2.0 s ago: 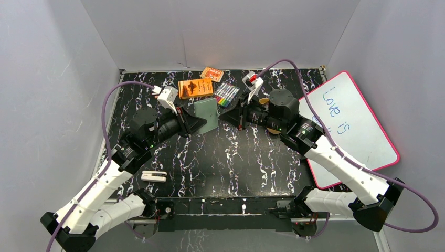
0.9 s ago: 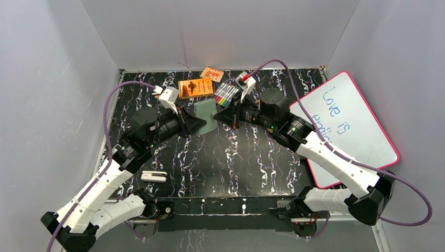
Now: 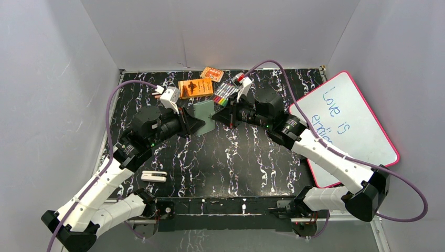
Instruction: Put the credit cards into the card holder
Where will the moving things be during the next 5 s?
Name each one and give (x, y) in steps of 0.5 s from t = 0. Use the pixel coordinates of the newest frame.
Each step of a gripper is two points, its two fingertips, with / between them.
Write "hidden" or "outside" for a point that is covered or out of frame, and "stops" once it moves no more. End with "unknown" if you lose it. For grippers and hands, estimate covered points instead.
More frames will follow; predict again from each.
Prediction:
green card holder: (204, 118) (204, 118) (204, 117) (203, 117) (203, 117) (203, 116) (203, 116) (205, 116) (206, 117) (205, 125) (204, 142)
robot's left gripper: (203, 121)/(205, 122) (203, 121)/(205, 122) (203, 121)/(205, 121) (202, 121)/(204, 121) (203, 121)/(204, 122) (203, 121)/(205, 122) (204, 121)/(206, 122) (205, 120)/(207, 121) (208, 122)/(209, 123) (202, 124)/(204, 125) (202, 145)/(203, 147)
robot's right gripper: (212, 116)/(212, 116) (211, 116)/(211, 116) (210, 116)/(210, 116) (210, 116)/(210, 116) (209, 116)/(209, 116) (208, 116)/(208, 116) (208, 115)/(208, 115) (208, 114)/(208, 114) (204, 115)/(204, 115) (201, 125)/(205, 118) (223, 135)/(226, 119)

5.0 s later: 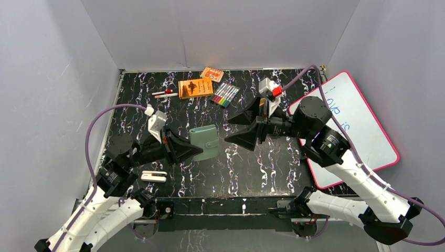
green card holder: (204, 143) (203, 153) (207, 150) (208, 145) (208, 140) (208, 134) (206, 128) (206, 127) (206, 126) (205, 129) (207, 130)
robot's left gripper: (203, 147)/(203, 149) (201, 156)/(201, 159) (206, 153)/(206, 156) (207, 146)/(206, 161) (211, 150)/(211, 153) (210, 144)/(210, 146) (211, 138)/(211, 141) (211, 138)/(211, 140) (211, 135)/(211, 143) (209, 135)/(209, 141) (204, 135)/(204, 138)
robot's right gripper: (223, 136)/(226, 120) (221, 144)/(221, 128) (215, 146)/(213, 137) (212, 142)/(212, 140) (215, 136)/(215, 134) (225, 152)/(223, 137) (216, 142)/(215, 136) (212, 139)/(212, 135) (211, 140)/(211, 138) stops

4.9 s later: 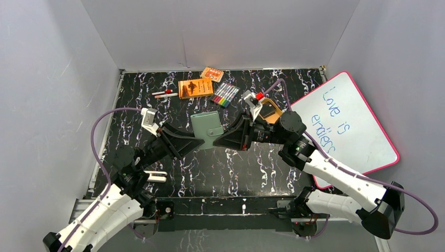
green card holder: (207, 130) (207, 132) (207, 132) (207, 132) (199, 124) (211, 148) (215, 152) (218, 156) (216, 160) stops
robot's left gripper: (204, 135)/(204, 139) (207, 133)/(207, 136) (207, 135)/(207, 138) (208, 137)/(208, 138) (198, 126)/(200, 126) (211, 153)/(213, 152) (215, 156)/(217, 156) (218, 160)/(220, 159) (209, 165)/(216, 163) (199, 164)/(213, 160) (178, 144)/(198, 139)
robot's right gripper: (213, 140)/(213, 139) (213, 142)/(213, 140) (212, 142)/(212, 141) (212, 143)/(212, 141) (228, 138)/(236, 129) (236, 140)/(250, 135) (238, 138)/(253, 133) (239, 139)/(253, 134) (239, 139)/(253, 135) (239, 139)/(253, 134) (251, 138)/(269, 135)

